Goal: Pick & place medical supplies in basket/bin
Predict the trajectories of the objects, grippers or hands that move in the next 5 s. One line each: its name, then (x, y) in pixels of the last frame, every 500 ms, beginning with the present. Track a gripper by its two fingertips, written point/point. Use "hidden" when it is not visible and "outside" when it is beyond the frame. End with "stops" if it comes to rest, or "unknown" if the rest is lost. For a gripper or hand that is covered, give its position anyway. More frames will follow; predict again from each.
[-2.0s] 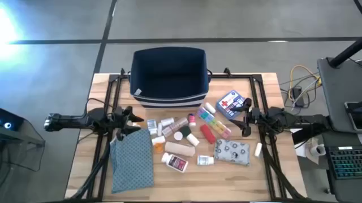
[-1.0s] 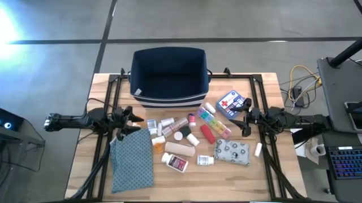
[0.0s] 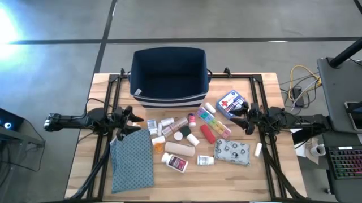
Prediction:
red bandage roll: (208, 134) (208, 134) (208, 134) (208, 134) (208, 134) (206, 123) (202, 105) (199, 87) (186, 63) (169, 92) (165, 98)
robot's left gripper: (144, 122)/(142, 128) (144, 122)/(142, 128) (144, 122)/(142, 128) (144, 122)/(142, 128) (144, 122)/(142, 128) (144, 122)/(142, 128) (144, 122)/(142, 128) (144, 122)/(142, 128) (144, 122)/(143, 129) (144, 123)/(143, 128) (144, 113)/(143, 112)
robot's right gripper: (230, 119)/(228, 113) (230, 111)/(228, 111) (227, 109)/(227, 110) (221, 121)/(227, 120) (211, 135)/(217, 130) (204, 140)/(210, 133) (203, 134)/(206, 132) (198, 98)/(200, 96) (182, 68)/(185, 67) (174, 65)/(181, 60) (177, 63)/(185, 55)

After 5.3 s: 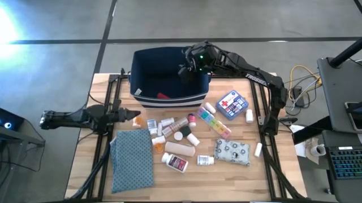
orange pill bottle: (137, 121) hidden hidden hidden (130, 87) (154, 81) (178, 84) (184, 85) stops
robot's left gripper: (141, 114)/(142, 113) (130, 119)/(136, 120) (133, 122)/(140, 124) (134, 121)/(139, 123) (135, 101)/(138, 104) (148, 68)/(154, 73) (137, 75)/(143, 84) (132, 94)/(138, 102) (138, 102)/(143, 110) stops
robot's right gripper: (181, 66)/(188, 58) (184, 67)/(193, 59) (185, 66)/(194, 58) (186, 66)/(193, 58) (187, 65)/(194, 56) (189, 63)/(197, 54) (198, 68)/(206, 59) (223, 90)/(230, 82) (219, 121)/(225, 113) (215, 131)/(221, 124) (215, 130)/(222, 122)

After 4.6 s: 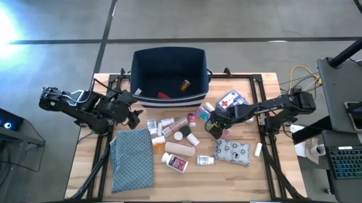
rainbow pill organizer: (213, 122) (213, 121) (212, 120) (207, 111) (184, 73) (178, 72) (175, 84) (174, 89) stops
robot's right gripper: (214, 130)/(221, 123) (215, 130)/(221, 122) (214, 130)/(218, 125) (213, 117)/(215, 113) (185, 78)/(188, 74) (182, 74)/(189, 66) (195, 70)/(204, 60) (225, 95)/(236, 89) (244, 117)/(256, 115) (244, 118)/(253, 118) (241, 119)/(249, 119)

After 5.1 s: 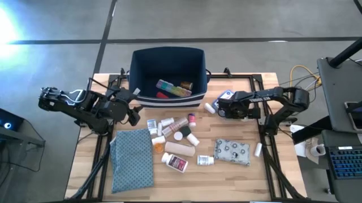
small white bottle: (245, 114) (241, 113) (222, 78) (191, 64) hidden hidden hidden hidden hidden hidden hidden
robot's left gripper: (138, 98)/(143, 105) (138, 98)/(144, 105) (138, 98)/(144, 105) (140, 99)/(146, 107) (142, 102)/(148, 109) (142, 98)/(147, 107) (142, 97)/(147, 106) (142, 93)/(146, 102) (141, 91)/(146, 100) (143, 90)/(148, 99) (144, 89)/(149, 98)
robot's right gripper: (240, 118)/(247, 118) (237, 115)/(242, 115) (217, 80)/(222, 80) (188, 68)/(193, 66) (191, 70)/(202, 63) (212, 110)/(222, 105) (244, 144)/(255, 142) (257, 153)/(265, 155) (253, 155)/(261, 157) (250, 151)/(258, 151) (248, 149)/(250, 149)

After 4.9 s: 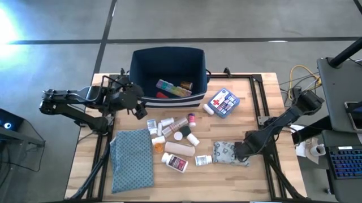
slim white gauze roll: hidden hidden (199, 84) hidden hidden hidden hidden (178, 80) stops
grey patterned pouch: (231, 153) (227, 152) (223, 151) stops
robot's right gripper: (249, 150)/(252, 150) (226, 129)/(228, 129) (201, 92)/(203, 91) (185, 79)/(189, 76) (189, 72)/(197, 66) (210, 101)/(216, 96) (208, 119)/(214, 115) (206, 116)/(212, 112) (200, 118)/(205, 113) (200, 116)/(206, 111) (201, 116)/(202, 115)

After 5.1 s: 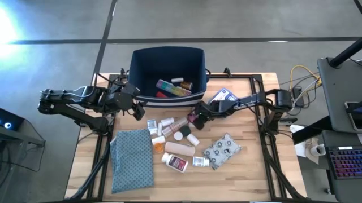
white gauze roll: hidden (183, 103) (171, 100) (158, 96) (150, 97) stops
white bottle with blue label: (152, 127) (152, 127) (152, 127) (152, 127) (152, 127) (152, 127) (152, 127) (152, 124) (150, 117) (148, 110) (139, 73)
small pink bottle: (192, 120) (196, 131) stops
robot's left gripper: (141, 94)/(147, 101) (141, 94)/(147, 101) (141, 95)/(147, 102) (127, 109)/(134, 114) (141, 126)/(148, 128) (146, 128)/(153, 128) (150, 126)/(159, 126) (144, 126)/(152, 126) (141, 123)/(148, 124) (148, 115)/(151, 118) (135, 69)/(144, 73)
robot's right gripper: (200, 117)/(200, 117) (185, 108)/(185, 107) (176, 80)/(179, 76) (175, 73)/(181, 65) (183, 68)/(190, 61) (190, 69)/(198, 61) (193, 67)/(201, 59) (194, 68)/(202, 59) (194, 66)/(201, 58) (197, 59)/(205, 51) (198, 58)/(206, 52)

